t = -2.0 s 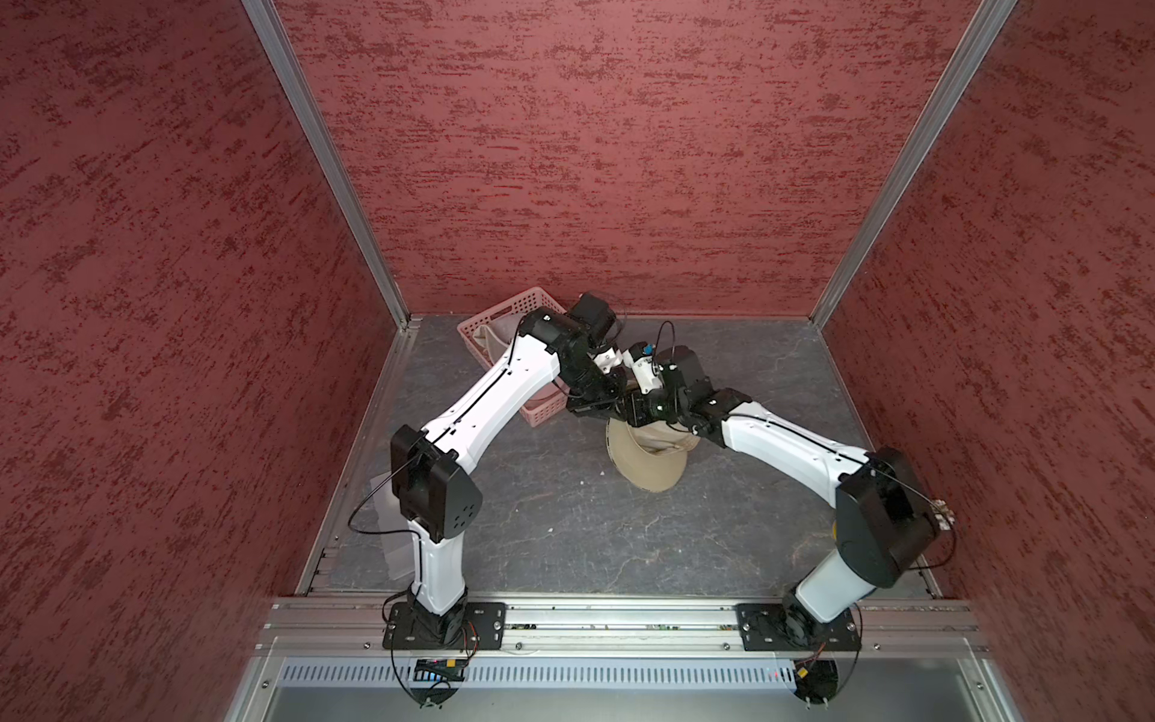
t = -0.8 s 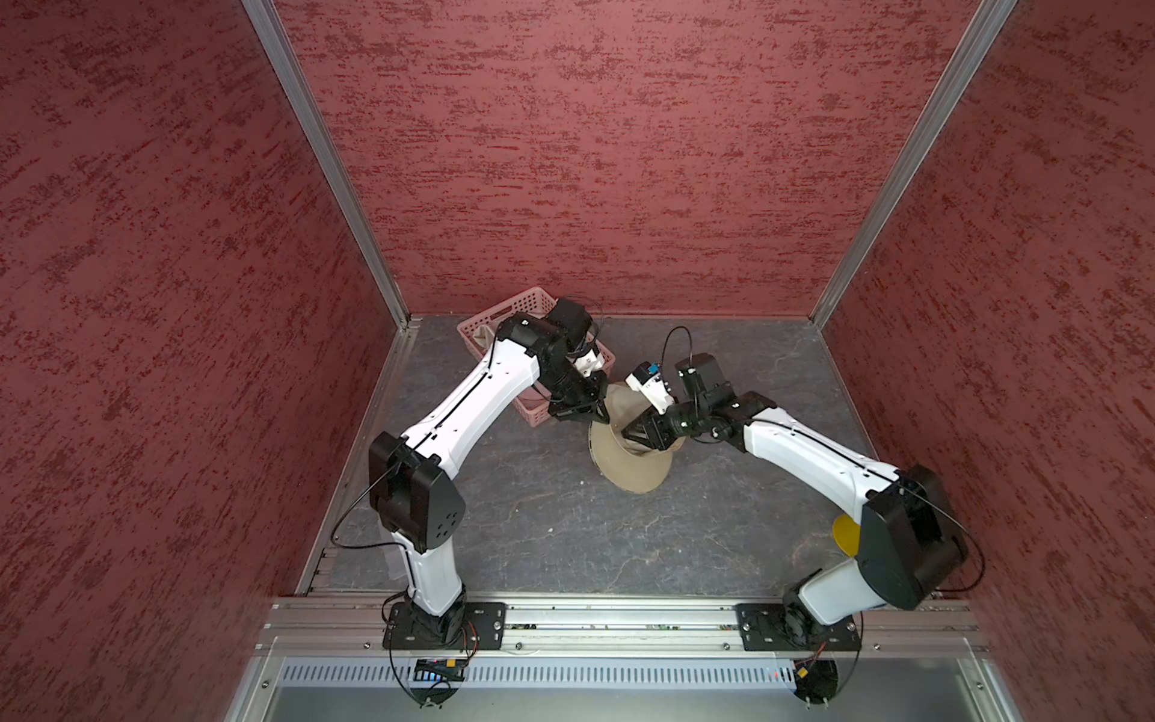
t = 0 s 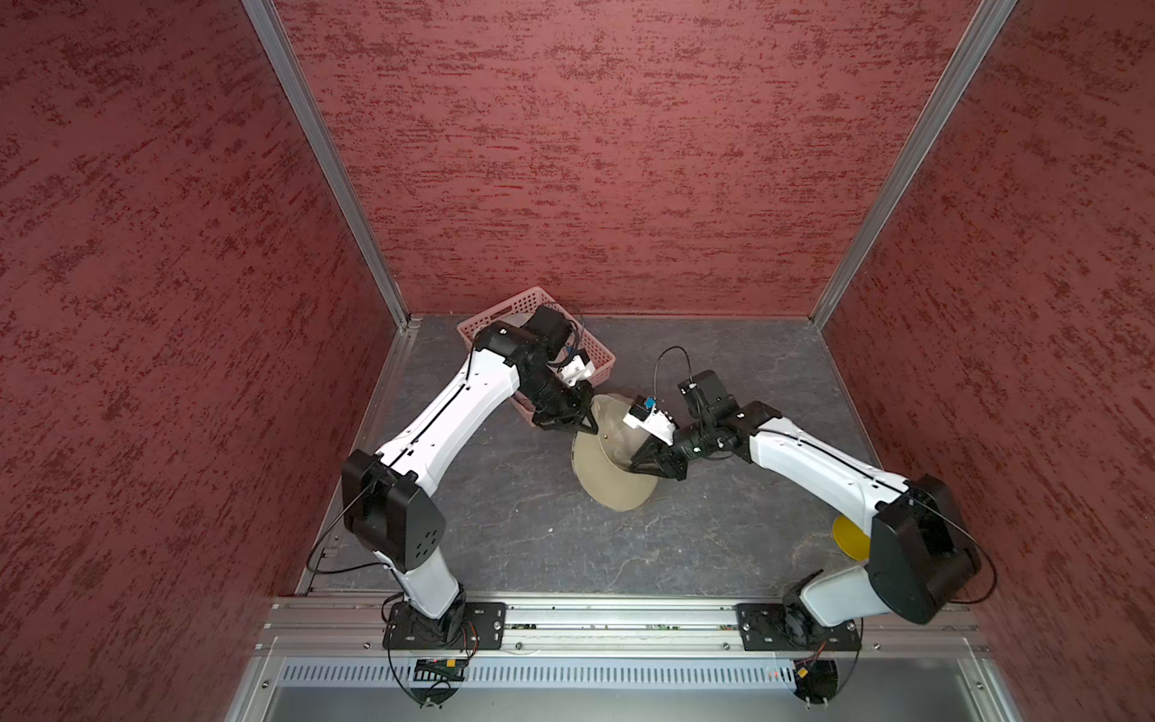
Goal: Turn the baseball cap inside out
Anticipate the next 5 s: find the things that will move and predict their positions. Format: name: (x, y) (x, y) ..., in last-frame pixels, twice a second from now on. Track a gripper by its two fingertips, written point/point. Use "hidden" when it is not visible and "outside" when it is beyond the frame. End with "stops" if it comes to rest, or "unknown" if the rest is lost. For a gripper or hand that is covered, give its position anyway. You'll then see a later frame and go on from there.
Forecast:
tan baseball cap: (617, 451) (617, 460) (623, 461) (629, 462) (635, 461) (629, 446) (628, 427) (624, 424) (629, 426) (659, 413) (664, 372)
robot's left gripper: (594, 431)/(596, 431) (596, 441)/(598, 440) (581, 428)/(583, 427) (603, 449)/(605, 449) (604, 455)/(606, 455) (593, 429)/(595, 428) (595, 417)/(597, 416) (595, 419)/(596, 418) (594, 412)/(605, 404) (542, 353)/(562, 339) (530, 368)/(552, 357)
robot's right gripper: (630, 472)/(632, 464) (629, 478)/(632, 472) (644, 464)/(649, 458) (634, 422)/(645, 415) (625, 396)/(639, 391) (613, 419)/(635, 407) (588, 452)/(610, 423) (595, 461)/(617, 434) (615, 439)/(619, 434) (676, 389)/(678, 389) (690, 326)/(692, 327)

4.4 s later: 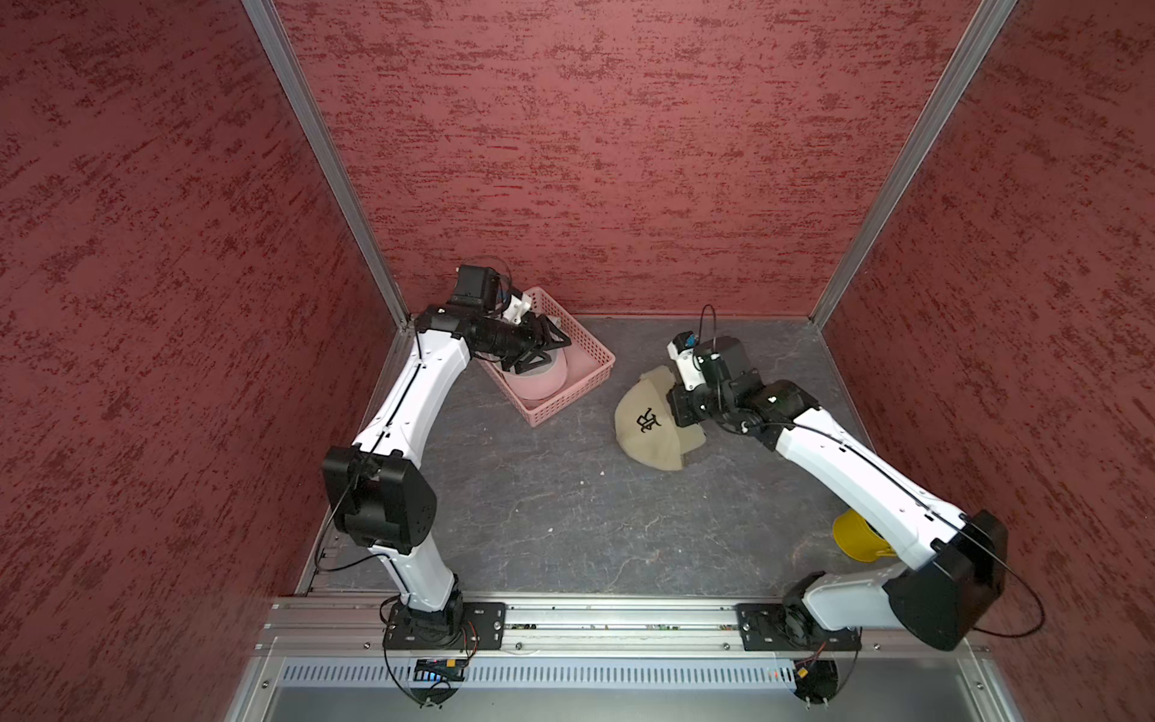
tan baseball cap: (659, 419) (663, 377) (667, 336) (670, 316) (670, 330) (674, 352) stops
robot's left gripper: (552, 358)/(570, 343) (530, 364)/(552, 353) (530, 380)/(551, 369) (530, 384)/(551, 373) (531, 383)/(552, 373) (531, 384)/(552, 374) (495, 347)/(524, 342) (453, 324)/(491, 318) (481, 351)/(505, 341) (501, 346)/(509, 342) (513, 340)/(515, 340)
robot's right gripper: (669, 397)/(672, 396) (685, 336)/(687, 337) (699, 308)/(700, 310) (704, 309)/(704, 311) (700, 332)/(701, 335) (701, 365)/(708, 382) (704, 398)/(719, 420) (689, 379)/(720, 389) (661, 378)/(693, 382) (657, 384)/(687, 387) (653, 386)/(683, 389)

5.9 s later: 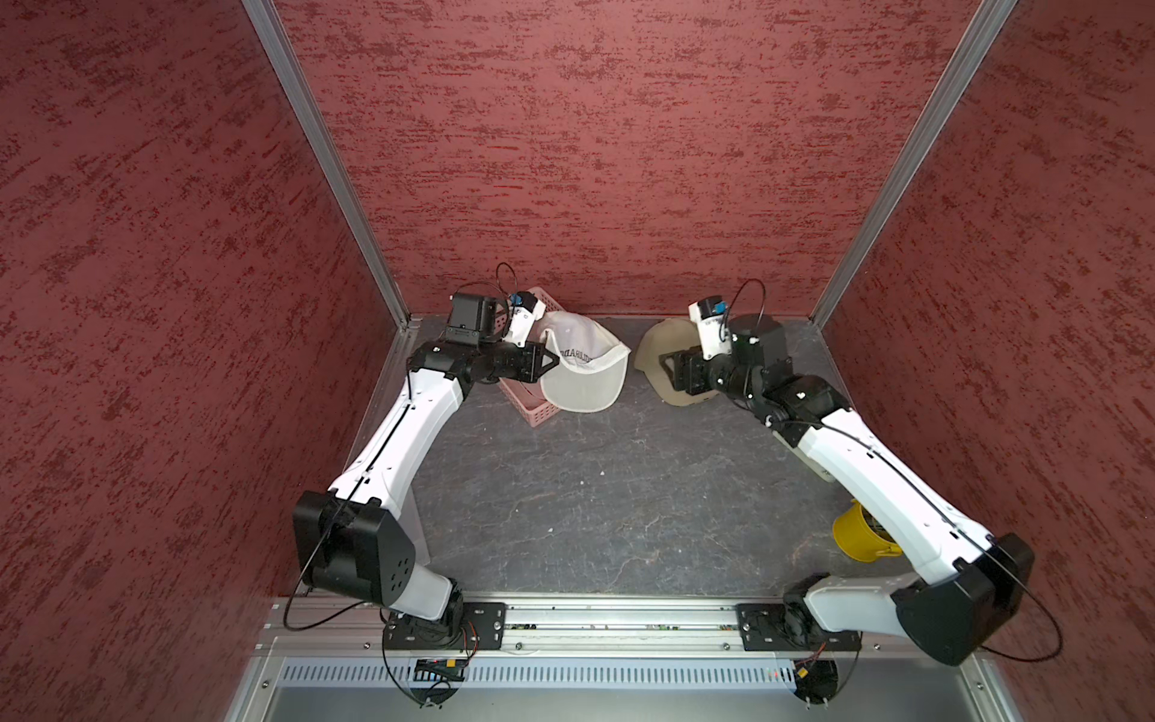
white baseball cap: (585, 361) (591, 377) (598, 393) (605, 410) (604, 422) (603, 434) (601, 437) (594, 403) (612, 393) (610, 384) (592, 367)
robot's left gripper: (556, 360)/(558, 360) (567, 363)/(568, 362) (575, 375)/(577, 374) (553, 381)/(574, 376) (556, 355)/(572, 374) (588, 379)/(598, 400) (608, 405)/(608, 407) (586, 370)/(587, 371) (605, 362)/(606, 363) (599, 341)/(600, 342) (567, 319)/(568, 318)
robot's right gripper: (658, 361)/(688, 353) (573, 421)/(596, 387) (582, 397)/(592, 381) (616, 394)/(617, 392) (619, 394)/(619, 392) (615, 410)/(616, 408) (614, 409)/(614, 406) (649, 370)/(662, 348) (623, 413)/(624, 389) (616, 403)/(616, 400) (590, 387)/(592, 384)

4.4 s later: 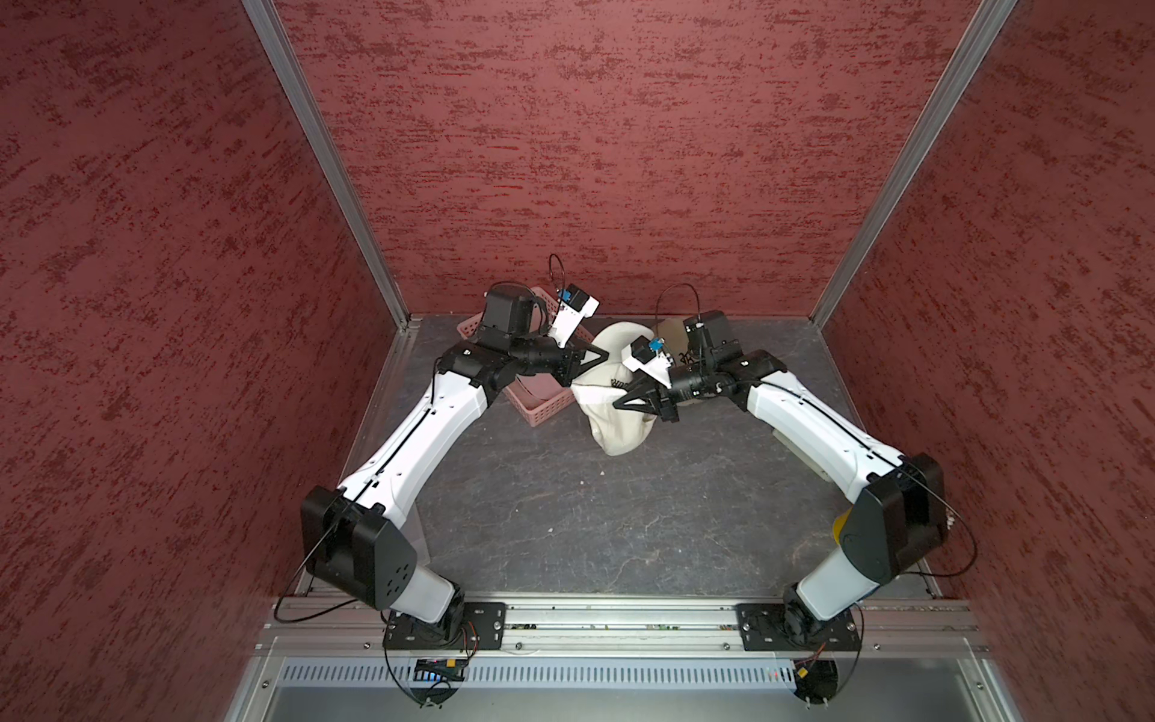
white baseball cap: (615, 388) (597, 372) (589, 358) (603, 348) (617, 341) (616, 348) (621, 346) (624, 341) (626, 336) (642, 336) (658, 340)
robot's left gripper: (605, 354)/(606, 355) (573, 324)/(574, 323) (566, 319)/(566, 317) (571, 284)/(572, 283) (597, 305)/(598, 306) (602, 315)/(603, 316) (607, 326)/(609, 327) (612, 307)/(613, 308) (590, 294)/(591, 293) (602, 308)/(602, 307) (628, 340)/(629, 339)
robot's right gripper: (614, 406)/(614, 402) (608, 380)/(610, 377) (559, 413)/(572, 403) (616, 396)/(640, 380) (653, 395)/(676, 398) (654, 382)/(675, 392) (638, 374)/(644, 377) (634, 379)/(635, 379) (645, 364)/(646, 363) (666, 344)/(667, 343) (674, 316)/(675, 315)

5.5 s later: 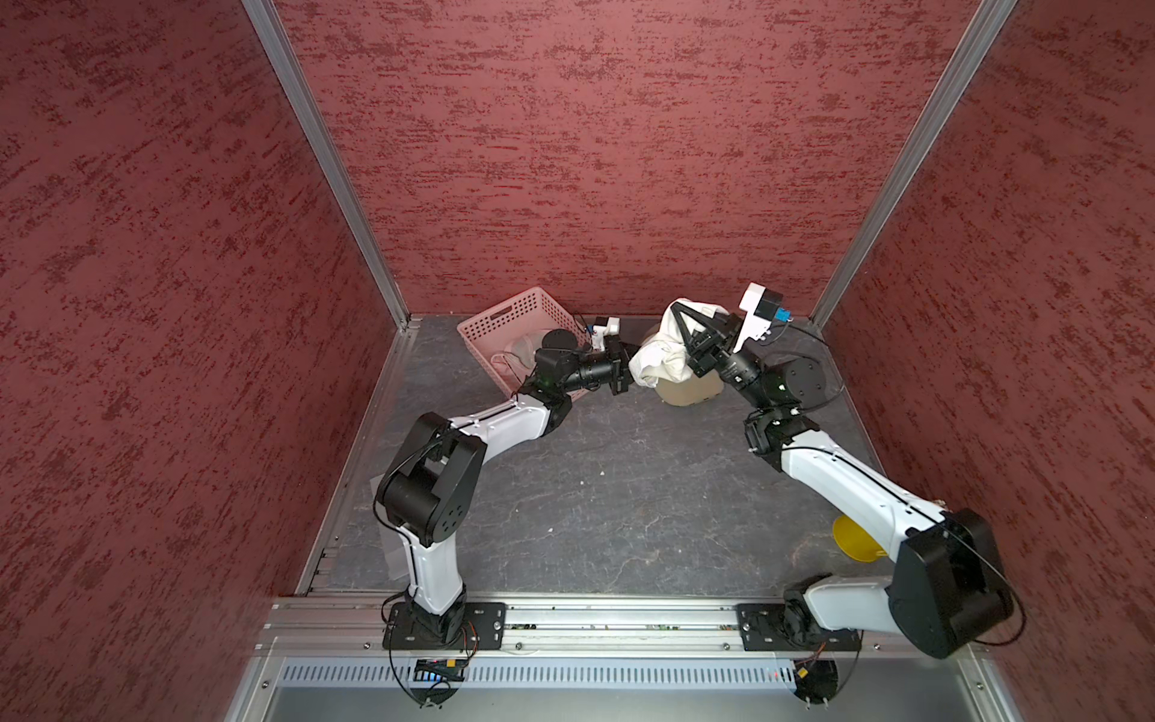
white baseball cap: (675, 345) (655, 334) (644, 318) (639, 304) (643, 312) (651, 325) (654, 341) (635, 345) (605, 338) stops
robot's left gripper: (663, 357)/(663, 355) (622, 331)/(622, 329) (598, 286)/(599, 285) (612, 281)/(613, 281) (622, 290)/(623, 290) (611, 290)/(612, 289) (632, 336)/(632, 335) (602, 317)/(602, 316) (565, 301)/(566, 300) (577, 299)/(578, 298) (588, 308)/(590, 307)
robot's right gripper: (675, 303)/(676, 302) (662, 324)/(675, 311) (663, 350)/(680, 347) (652, 348)/(664, 351) (633, 348)/(635, 346) (651, 335)/(650, 332) (649, 315)/(649, 310) (654, 352)/(665, 344) (670, 386)/(692, 382) (602, 377)/(631, 356) (602, 351)/(633, 333)

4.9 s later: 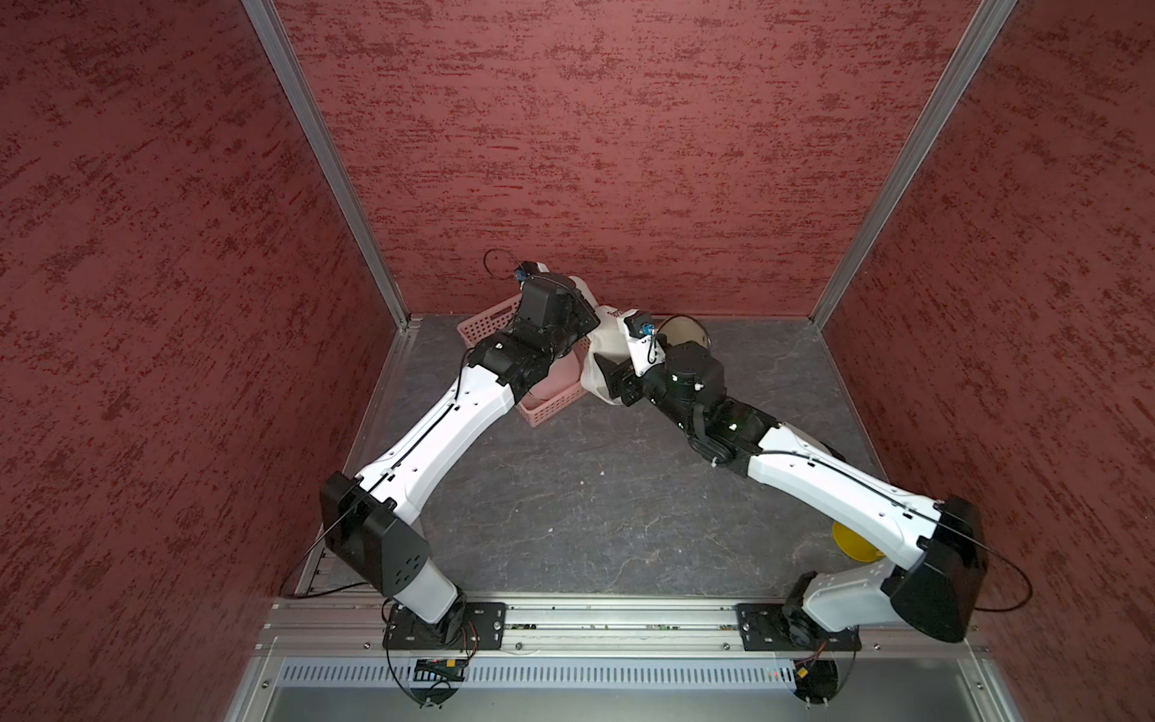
white baseball cap: (605, 343) (603, 347) (603, 350) (604, 352) (608, 358) (613, 365) (617, 395) (609, 418) (614, 422) stops
robot's left gripper: (585, 307)/(586, 306) (581, 311)/(582, 310) (575, 312)/(576, 311) (571, 310)/(572, 308) (582, 324)/(584, 323) (578, 332)/(586, 327) (562, 342)/(582, 353) (581, 363)/(594, 388) (596, 404)/(597, 406) stops
robot's right gripper: (598, 355)/(631, 336) (625, 338)/(627, 337) (626, 356)/(650, 341) (590, 381)/(614, 356) (585, 360)/(601, 347) (606, 355)/(608, 353) (624, 370)/(625, 368) (620, 388)/(621, 387) (620, 390)/(624, 378) (646, 386)/(661, 361) (643, 407)/(651, 390)

